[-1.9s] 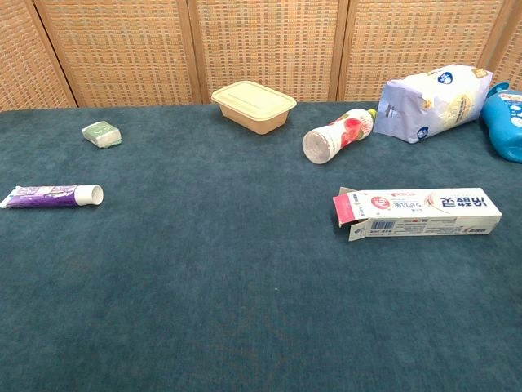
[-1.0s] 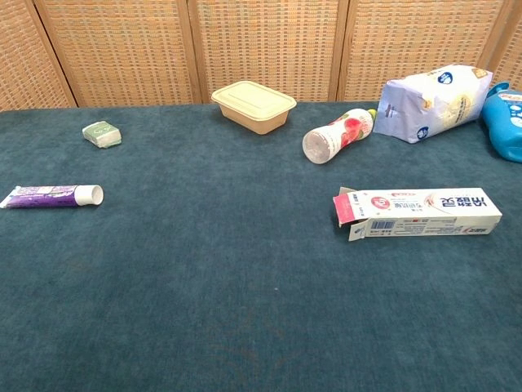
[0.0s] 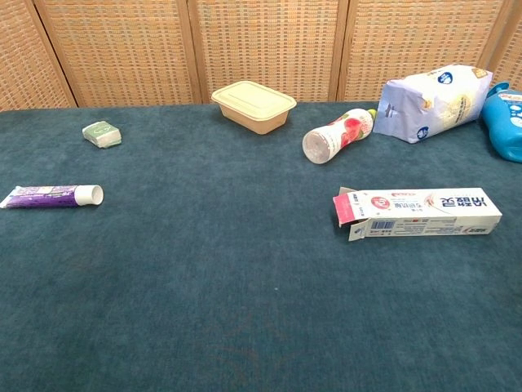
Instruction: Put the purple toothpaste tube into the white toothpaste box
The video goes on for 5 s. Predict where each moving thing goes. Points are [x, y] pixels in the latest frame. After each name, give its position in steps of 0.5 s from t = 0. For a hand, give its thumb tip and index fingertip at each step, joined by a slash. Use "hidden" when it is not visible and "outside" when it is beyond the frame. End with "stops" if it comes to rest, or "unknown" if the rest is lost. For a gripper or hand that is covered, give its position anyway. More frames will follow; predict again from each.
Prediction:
purple toothpaste tube: [53, 196] [53, 196] [53, 196] [53, 196] [53, 196] [57, 192] [65, 181] [62, 163] [61, 142] [66, 145] [69, 147]
left robot hand: outside outside [2, 208]/[22, 171] [24, 208]/[45, 175] [31, 212]/[50, 183] [40, 200]/[49, 181] [48, 190]/[54, 170] [46, 172]/[52, 153] [40, 152]/[47, 132] [46, 154]/[53, 134] [49, 155]/[56, 136]
right robot hand: outside outside outside outside outside outside outside [519, 276]/[467, 160] [467, 271]/[422, 172] [425, 255]/[387, 171] [413, 245]/[381, 171]

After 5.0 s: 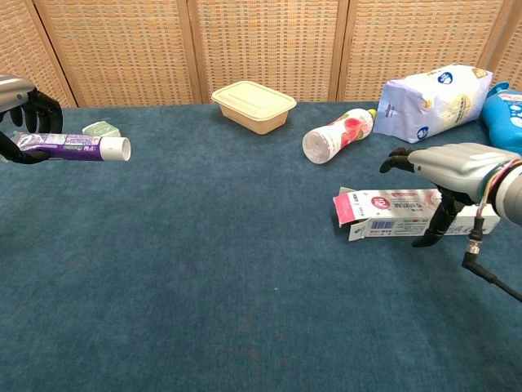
purple toothpaste tube: [69, 147] [67, 147] [70, 143] [75, 149] [101, 167] [139, 175] [148, 169] [162, 175] [177, 179] [181, 182] [179, 188]
white toothpaste box: [420, 212] [420, 212] [425, 215] [419, 213] [391, 195] [345, 197] [331, 192] [322, 192] [319, 197] [312, 200] [309, 199]
left robot hand: [49, 155]/[56, 136] [47, 154]/[54, 135] [49, 151]/[55, 132] [54, 157]/[61, 137] [79, 175]/[87, 154] [117, 182]/[124, 161] [125, 176]/[134, 155] [139, 181]/[147, 159] [153, 186]/[161, 164] [157, 191]/[165, 168] [155, 197]/[164, 174]
right robot hand: [413, 245]/[381, 171] [417, 243]/[396, 189] [409, 231]/[407, 192] [402, 229]/[401, 189] [375, 211]/[374, 169] [331, 216]/[330, 171] [317, 211]/[317, 166] [308, 211]/[309, 166] [306, 217]/[307, 170] [299, 221]/[300, 173] [296, 221]/[297, 173]

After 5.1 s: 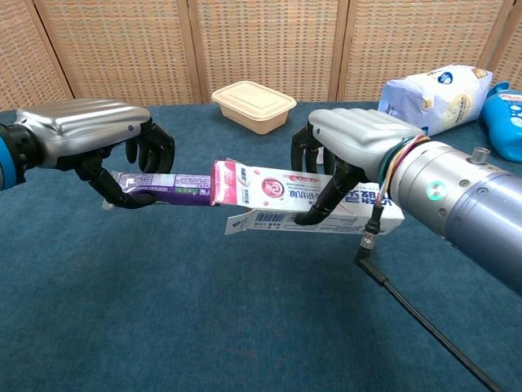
purple toothpaste tube: [179, 189] [192, 189] [207, 184] [217, 177] hidden hidden hidden hidden hidden hidden hidden
white toothpaste box: [309, 199] [300, 207] [292, 202] [280, 196] [281, 178] [301, 156] [341, 139] [393, 166] [454, 225] [457, 247] [457, 246]
left robot hand: [155, 198]/[164, 175] [169, 195]/[176, 173] [185, 192]/[193, 167] [193, 189]/[206, 157] [188, 181]/[211, 133] [154, 170]/[179, 116] [116, 173]/[139, 118] [96, 183]/[121, 125] [69, 193]/[96, 131] [37, 200]/[64, 127] [0, 206]/[20, 131]
right robot hand: [295, 220]/[297, 173] [286, 229]/[288, 180] [278, 223]/[280, 175] [265, 218]/[270, 170] [267, 200]/[274, 153] [286, 175]/[296, 130] [326, 152]/[338, 110] [380, 184]/[385, 139] [445, 245]/[440, 200] [471, 278]/[438, 186] [479, 262]/[447, 156]

